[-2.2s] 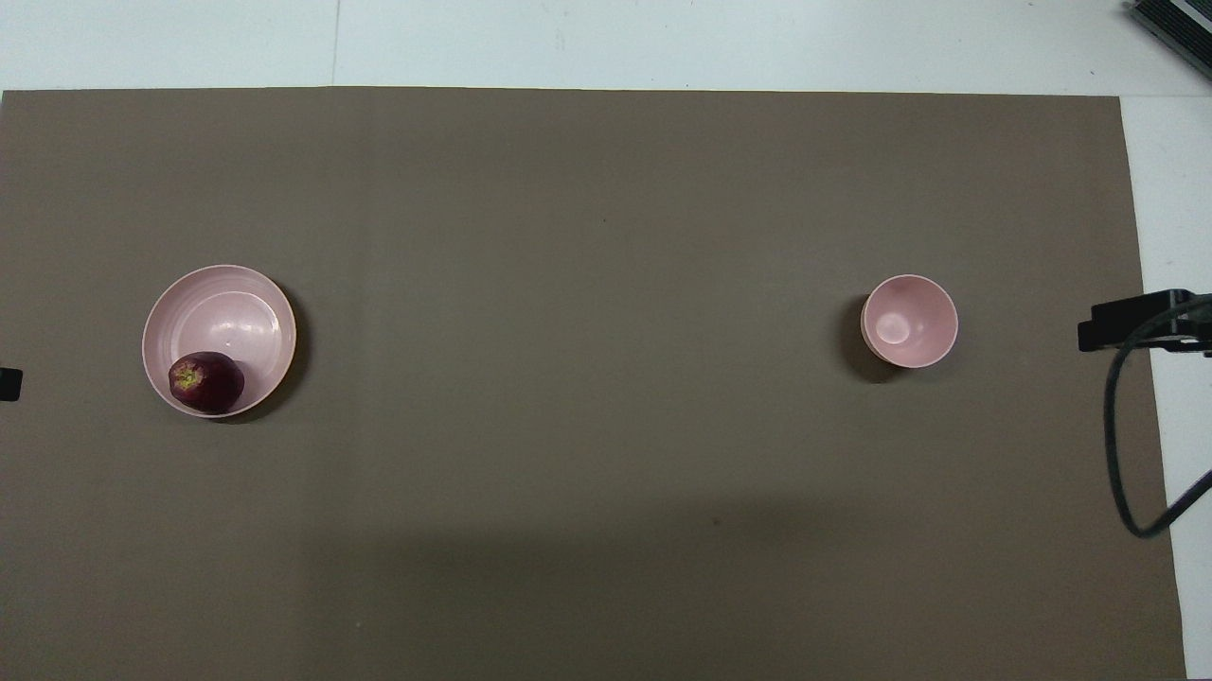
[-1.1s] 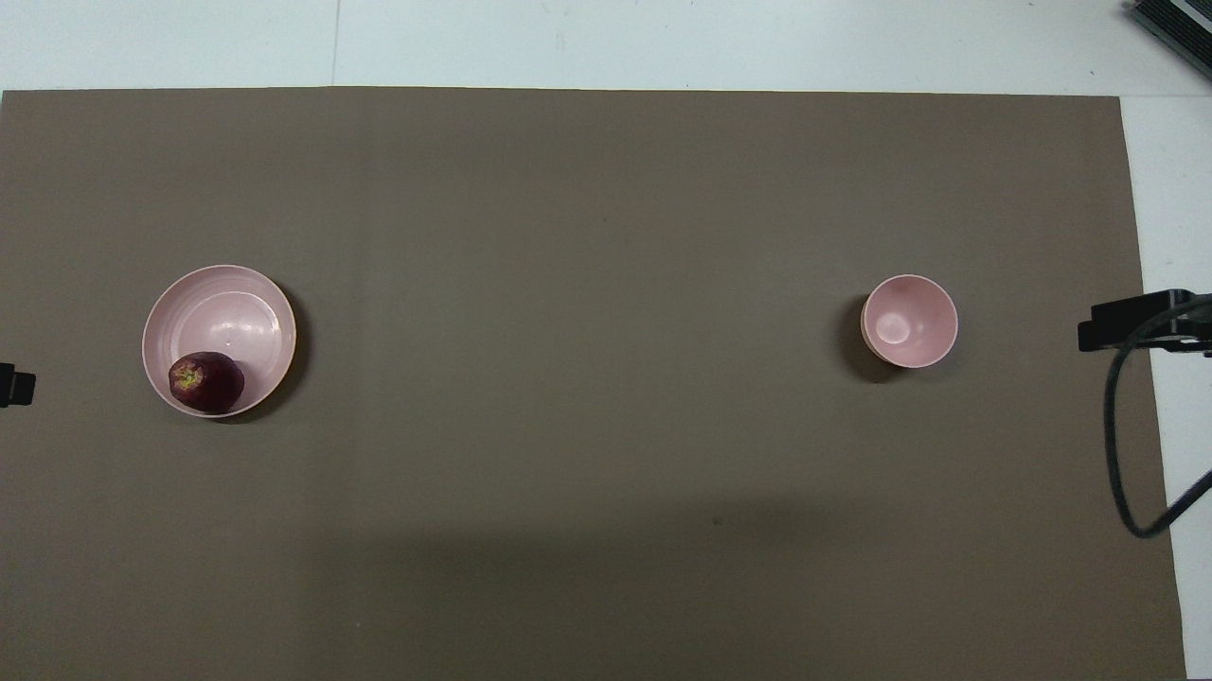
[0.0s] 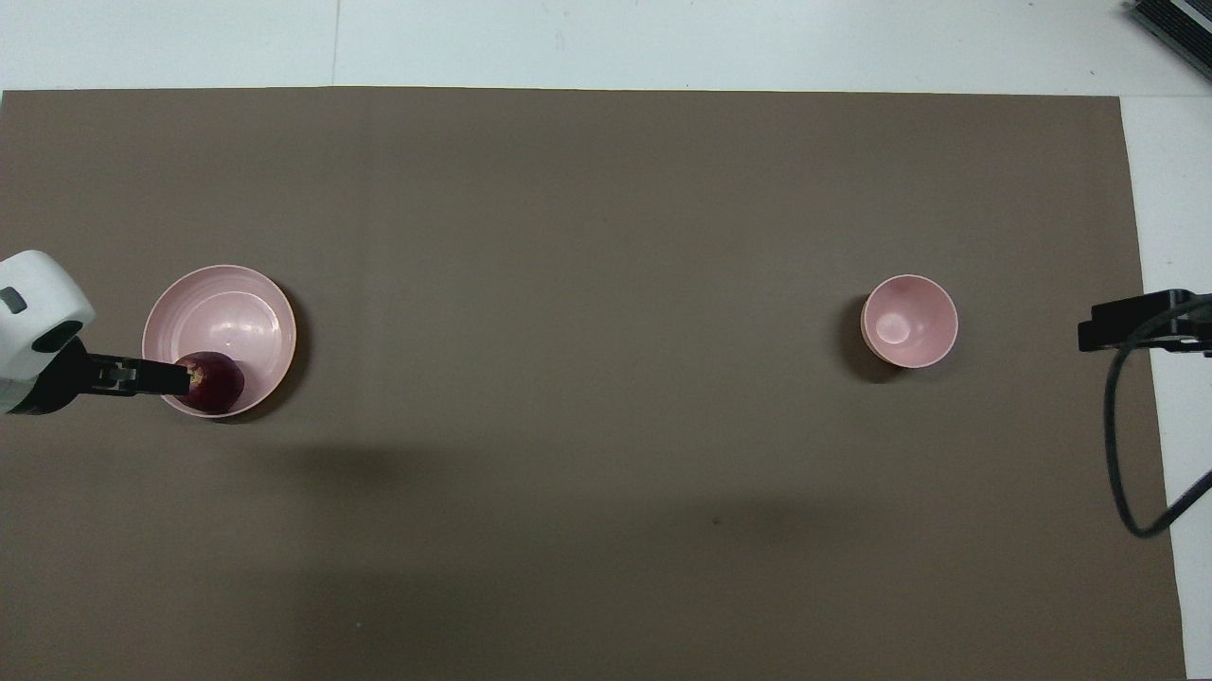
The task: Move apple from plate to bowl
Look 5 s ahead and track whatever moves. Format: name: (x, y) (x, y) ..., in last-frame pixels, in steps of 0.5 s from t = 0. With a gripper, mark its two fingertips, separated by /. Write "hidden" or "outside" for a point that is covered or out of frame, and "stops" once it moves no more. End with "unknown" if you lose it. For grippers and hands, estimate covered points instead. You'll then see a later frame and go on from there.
dark red apple: (206, 382) (206, 382) (206, 381) (204, 377) (242, 344) (340, 309) (439, 289) (520, 288) (577, 289) (593, 294) (602, 298)
robot's left gripper: (180, 382)/(93, 379) (191, 389)/(115, 384) (222, 377)/(164, 375) (216, 374)/(171, 370) (237, 342)/(193, 340) (345, 296)/(313, 304) (433, 271)/(414, 290) (542, 283)/(520, 301) (569, 275)/(542, 291) (598, 288)/(567, 303) (601, 288)/(569, 302)
robot's right gripper: (1206, 344)/(1089, 338) (1206, 344)/(1089, 338) (1204, 344)/(1087, 338) (1131, 337)/(1022, 336) (982, 315)/(889, 313) (809, 309)/(729, 286) (692, 292)/(633, 237) (638, 274)/(611, 191) (642, 330)/(608, 250) (630, 330)/(595, 251) (618, 327)/(588, 259)

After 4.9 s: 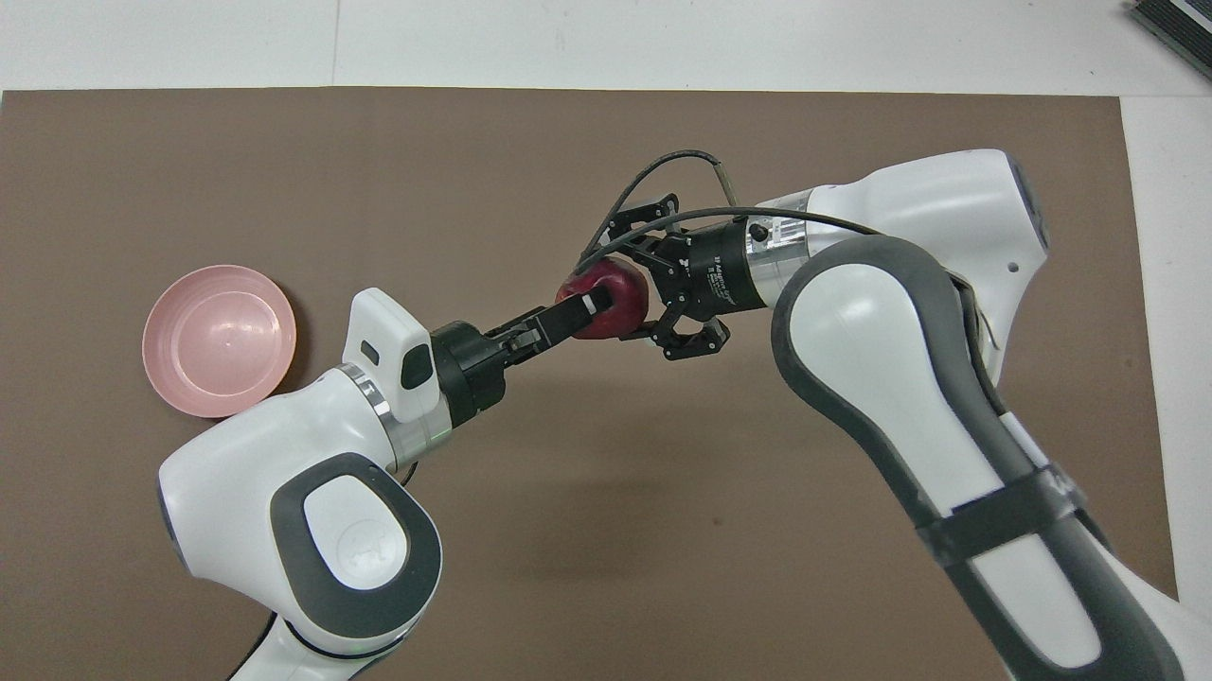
dark red apple: (602, 299) (603, 294) (632, 282) (763, 281) (913, 303) (924, 337) (919, 337) (913, 328) stops
robot's left gripper: (604, 291)/(572, 305) (600, 286)/(569, 300) (603, 286)/(555, 308) (546, 253)/(500, 277) (532, 248)/(481, 268) (514, 269)/(451, 280) (425, 300)/(352, 296) (410, 298)/(338, 295) (363, 277)/(290, 280) (362, 276)/(289, 279) (350, 273)/(276, 275)
robot's right gripper: (624, 331)/(589, 255) (617, 327)/(590, 259) (643, 310)/(617, 246) (778, 292)/(739, 247) (940, 294)/(886, 280) (952, 328)/(899, 321) (944, 335)/(892, 328) (947, 318)/(895, 312) (935, 320)/(883, 315) (952, 300)/(886, 294) (1030, 284)/(951, 280)

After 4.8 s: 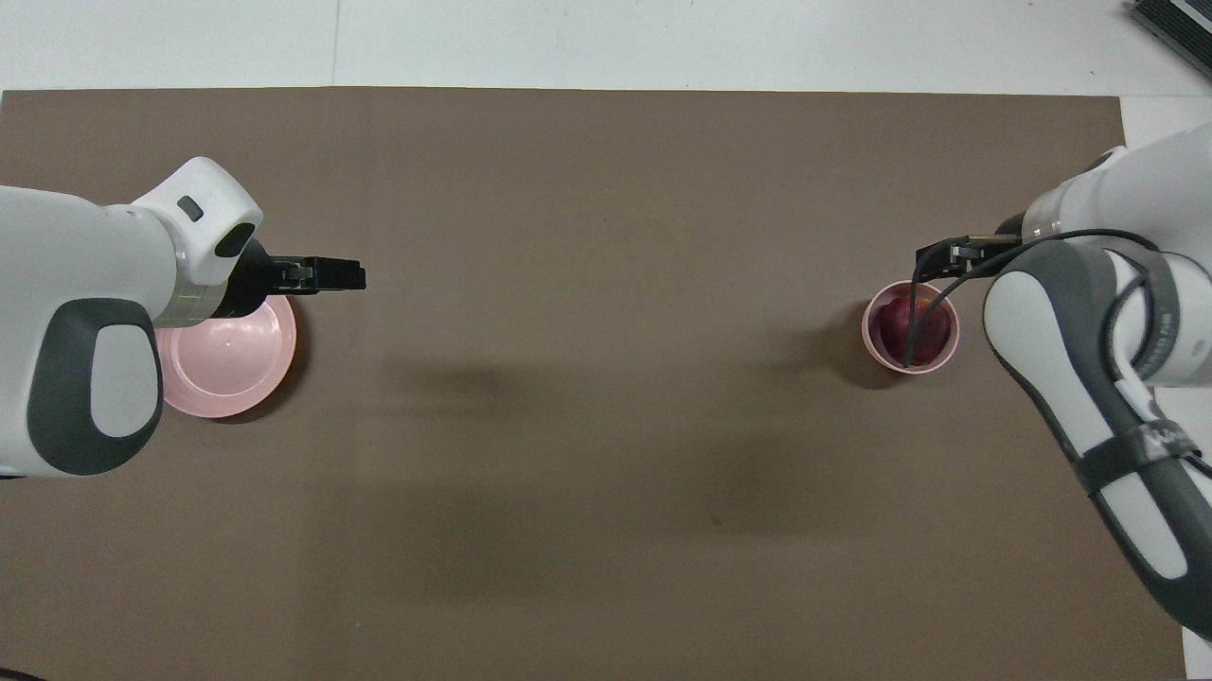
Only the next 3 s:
robot's left gripper: (358, 276)/(285, 279) (336, 264)/(258, 263) (247, 238)/(159, 240) (92, 250)/outside (31, 299)/outside (33, 326)/outside (22, 345)/outside
robot's right gripper: (997, 279)/(923, 274) (1097, 321)/(1006, 317) outside/(1129, 357) outside/(1133, 357) outside/(1138, 363) outside/(1136, 376) outside/(1136, 382)

